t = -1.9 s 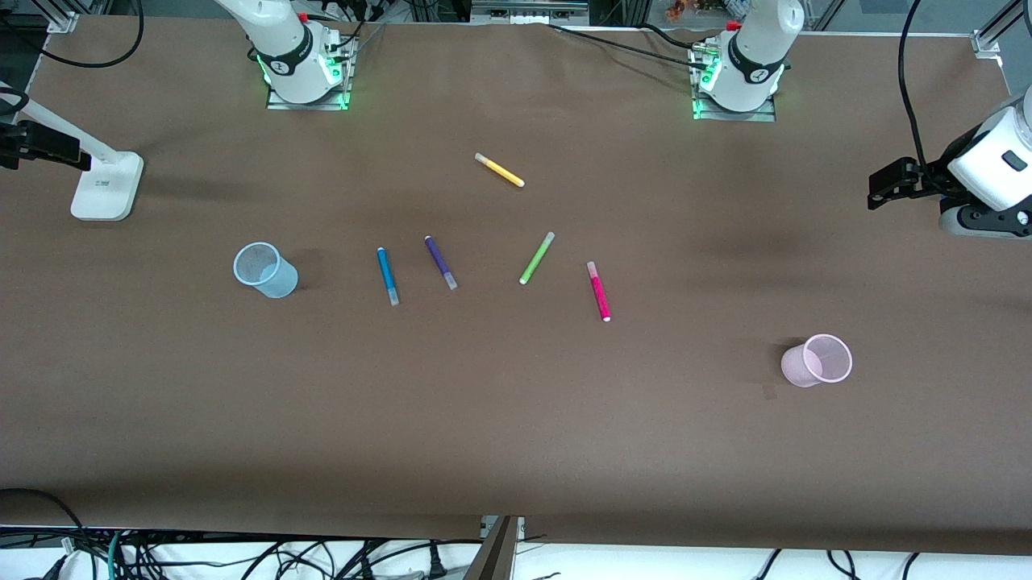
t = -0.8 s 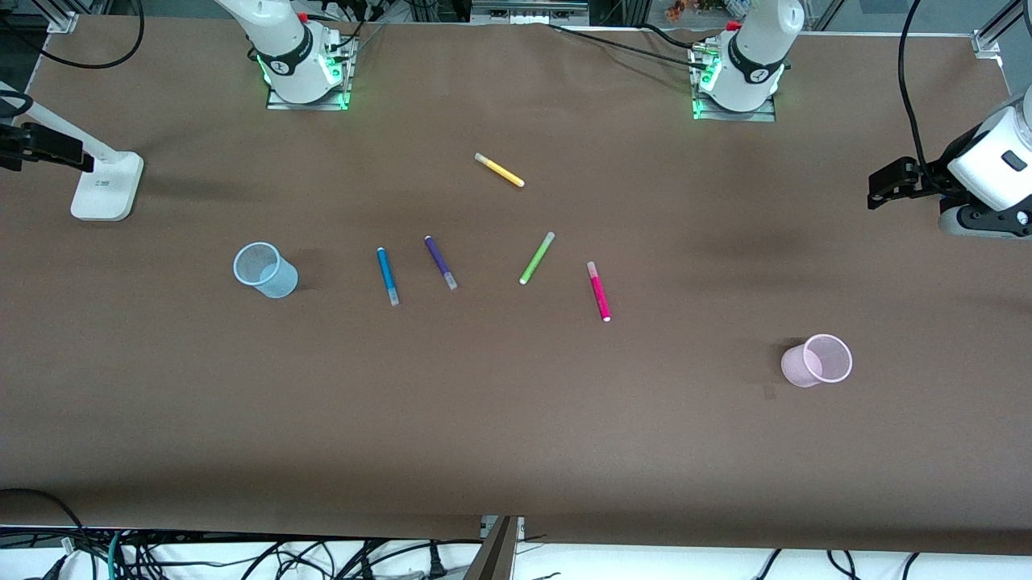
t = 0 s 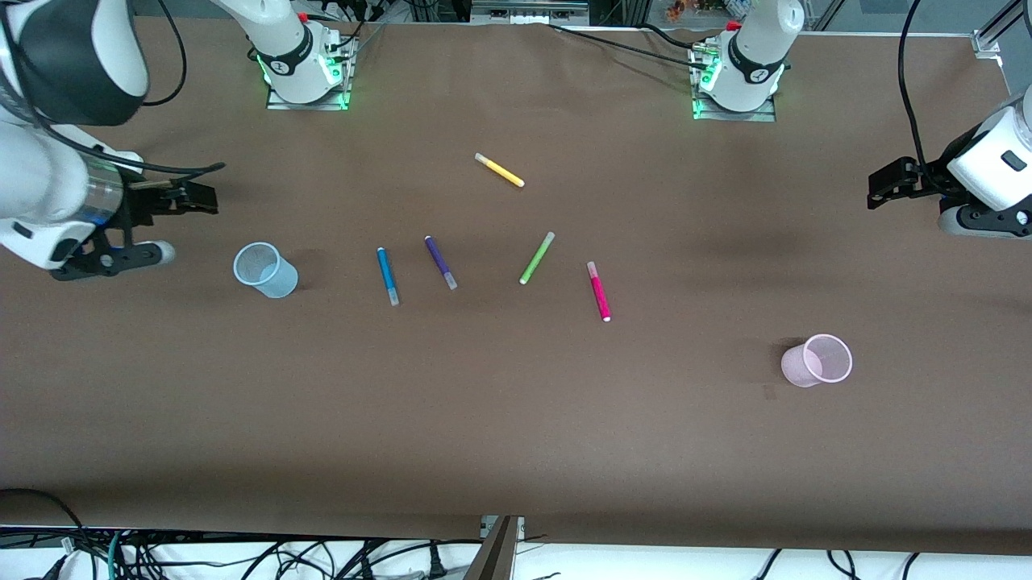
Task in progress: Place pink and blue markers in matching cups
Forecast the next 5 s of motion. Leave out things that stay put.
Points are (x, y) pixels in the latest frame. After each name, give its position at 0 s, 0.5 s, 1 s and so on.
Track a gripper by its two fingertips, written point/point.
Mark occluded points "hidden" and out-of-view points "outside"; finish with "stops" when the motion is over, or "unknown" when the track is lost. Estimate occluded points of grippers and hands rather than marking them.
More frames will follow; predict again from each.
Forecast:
robot's left gripper: (872, 202)/(938, 207) (872, 202)/(938, 207) (872, 202)/(938, 207) (872, 202)/(938, 207) (835, 200)/(898, 208) (726, 226)/(782, 230) (612, 262)/(659, 259) (585, 271)/(627, 270) (575, 275)/(615, 275) (576, 272)/(604, 272) (578, 272)/(603, 271)
robot's right gripper: (151, 218)/(210, 208) (221, 257)/(275, 243) (261, 269)/(313, 253) (312, 284)/(359, 267) (345, 293)/(388, 279) (360, 302)/(401, 289) (369, 302)/(405, 291) (377, 299)/(402, 291) (386, 297)/(394, 294) (357, 297)/(365, 294) (299, 274)/(307, 271)

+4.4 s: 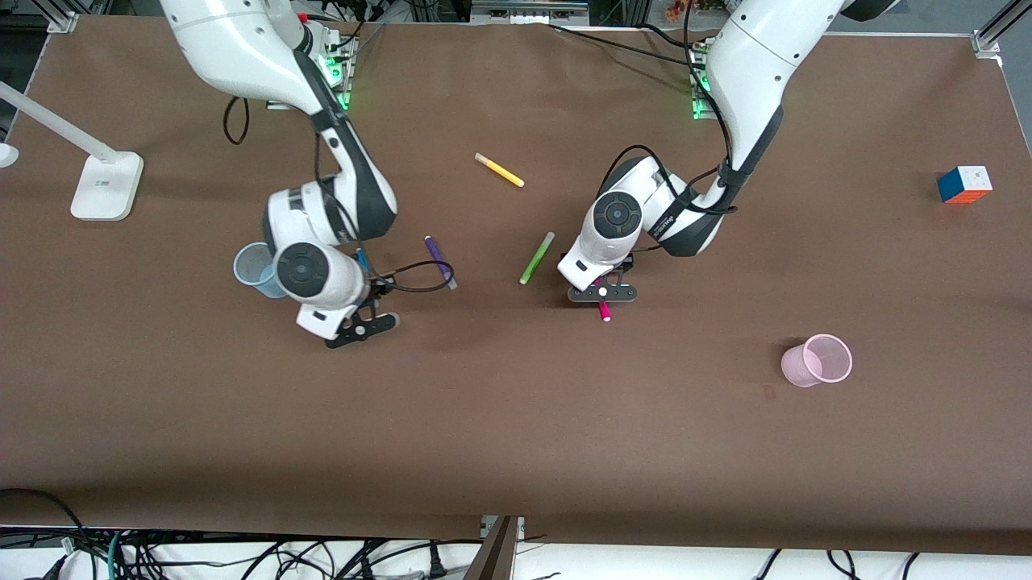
blue marker: (369, 275) hidden hidden (261, 259) (255, 258) (256, 258) (257, 261) (262, 269) stops
pink marker: (598, 292) (601, 290) (603, 288) (616, 282) (667, 284) (721, 296) (782, 316) (822, 336) (830, 350) (828, 358) (826, 358)
robot's left gripper: (576, 272)/(604, 272) (577, 272)/(603, 271) (586, 270)/(594, 270) (610, 257)/(618, 257) (661, 251)/(670, 251) (730, 259)/(739, 263) (813, 284)/(821, 290) (870, 298)/(877, 306) (901, 322)/(907, 330) (895, 335)/(899, 343) (885, 337)/(889, 346)
robot's right gripper: (365, 298)/(373, 295) (306, 278)/(315, 275) (274, 267)/(282, 261) (266, 265)/(270, 257) (265, 261)/(267, 252) (269, 258)/(269, 249) (272, 256)/(272, 247) (265, 262)/(265, 241) (231, 287)/(240, 239) (205, 274)/(233, 237) (180, 252)/(223, 232)

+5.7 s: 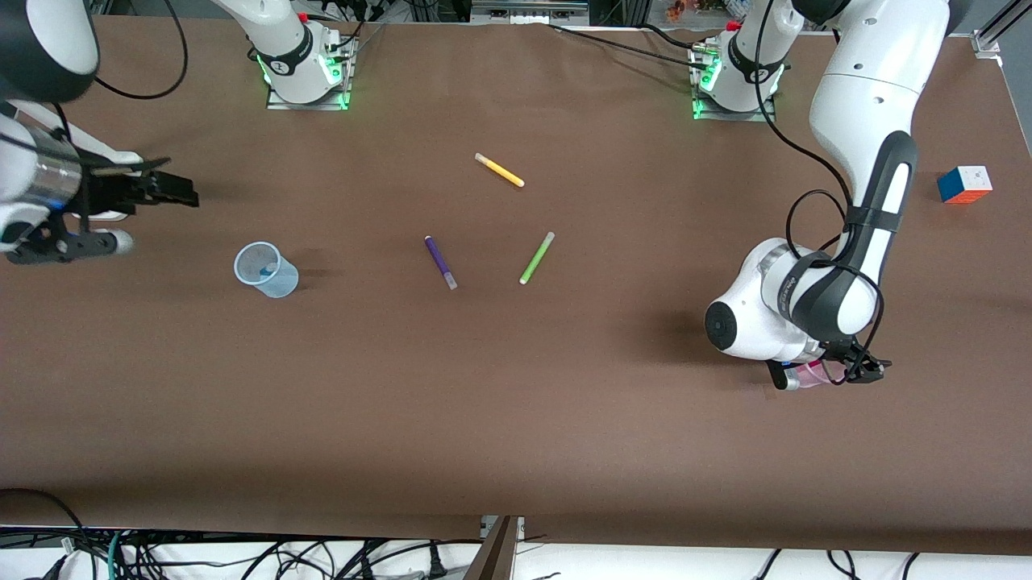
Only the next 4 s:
robot's left gripper: (872, 326)/(889, 362) (844, 304)/(880, 344) (784, 288)/(838, 307) (790, 293)/(856, 301) (852, 287)/(927, 289) (853, 271)/(924, 272) (857, 228)/(925, 226) (852, 228)/(918, 227) (847, 229)/(914, 228)
robot's right gripper: (137, 209)/(195, 202) (55, 159)/(121, 157) (62, 150)/(129, 151) (63, 141)/(131, 148) (53, 145)/(121, 153) stops

